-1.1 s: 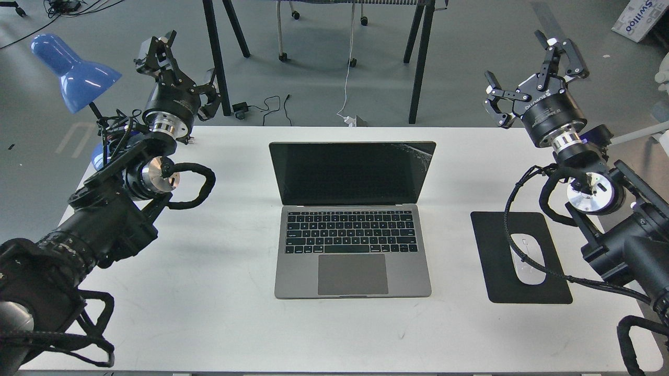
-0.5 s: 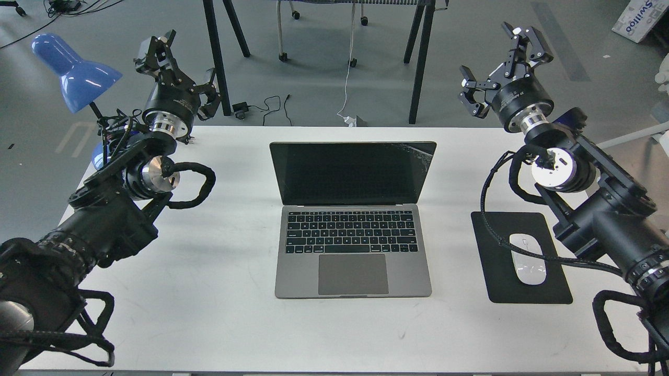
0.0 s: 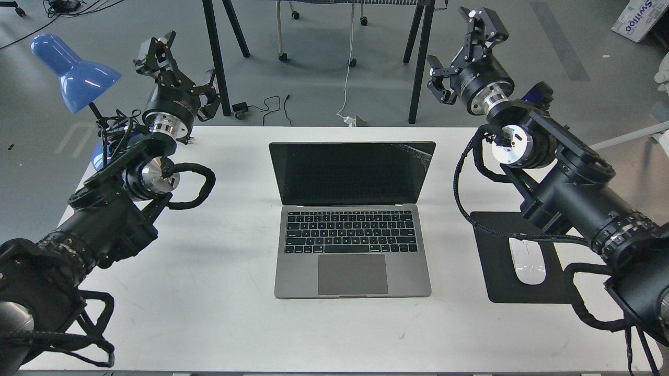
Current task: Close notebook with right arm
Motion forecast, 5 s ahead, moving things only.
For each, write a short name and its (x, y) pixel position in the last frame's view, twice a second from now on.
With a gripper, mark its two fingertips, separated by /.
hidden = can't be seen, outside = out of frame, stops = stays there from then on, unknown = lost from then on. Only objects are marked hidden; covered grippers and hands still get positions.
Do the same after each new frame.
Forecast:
grey laptop: (352, 219) (352, 219) (353, 220) (353, 223) (353, 227) (353, 234) (353, 243) (353, 252) stops
robot's right gripper: (465, 9)/(434, 53) (425, 38)/(407, 82) (395, 50)/(384, 94) (391, 62)/(386, 106) (389, 75)/(387, 119) (375, 100)/(381, 141) (355, 125)/(369, 162) (343, 161)/(366, 190) (344, 202)/(372, 221) (347, 244)/(378, 257) (353, 254)/(385, 267)

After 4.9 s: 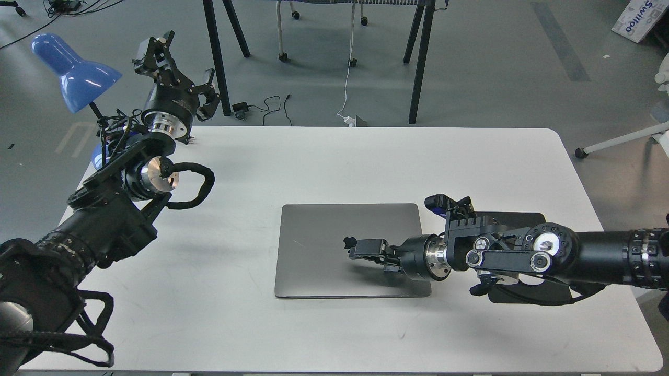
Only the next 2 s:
robot's right gripper: (353, 255)/(385, 268) (346, 169)/(372, 192) outside/(445, 45) outside/(490, 32) (549, 25)/(496, 57)

